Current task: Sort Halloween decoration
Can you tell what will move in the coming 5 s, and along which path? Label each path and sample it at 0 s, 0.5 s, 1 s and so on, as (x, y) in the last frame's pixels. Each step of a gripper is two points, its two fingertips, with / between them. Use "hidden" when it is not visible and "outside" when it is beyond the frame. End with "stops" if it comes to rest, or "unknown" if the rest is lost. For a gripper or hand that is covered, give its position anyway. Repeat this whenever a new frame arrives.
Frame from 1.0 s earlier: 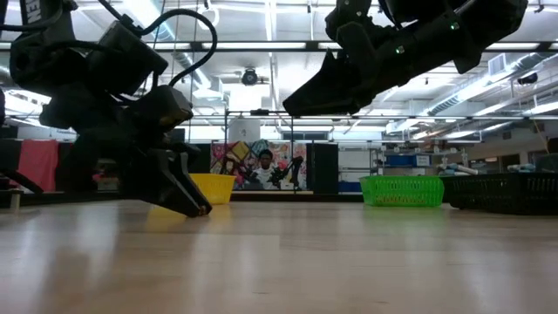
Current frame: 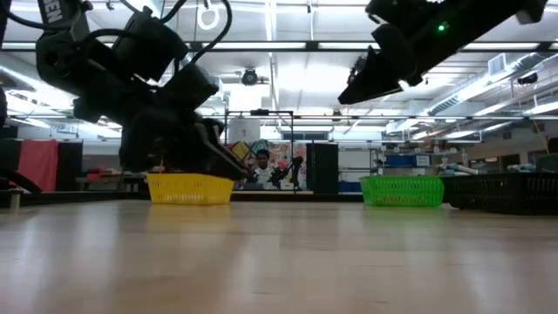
small dark Halloween decoration: (245, 174) (274, 144) (305, 123) (344, 132) (378, 142) (385, 160) hidden hidden hidden hidden hidden
robot's left gripper: (243, 175)/(241, 177) (280, 140)/(280, 141) (304, 122)/(305, 122) (346, 128)/(348, 129) (377, 136)/(380, 137) (387, 159)/(391, 160) (383, 146)/(392, 144) (362, 111)/(371, 103) (310, 46)/(314, 33) (238, 47)/(243, 29) (196, 74)/(200, 55)
robot's right gripper: (339, 103)/(346, 103) (366, 103)/(376, 103) (370, 100)/(380, 101) (394, 94)/(402, 95) (401, 69)/(410, 73) (400, 64)/(409, 68) (382, 48)/(393, 51) (378, 9)/(384, 22) (405, 16)/(407, 32) (434, 39)/(433, 56) (427, 82)/(429, 97)

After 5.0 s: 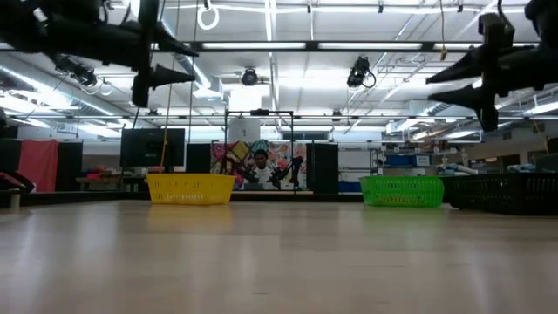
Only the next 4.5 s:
robot's left gripper: (196, 74)/(200, 55) (172, 83)/(172, 68) (168, 92)/(171, 84) stops
robot's right gripper: (427, 82)/(429, 97) (425, 108)/(431, 121) stops

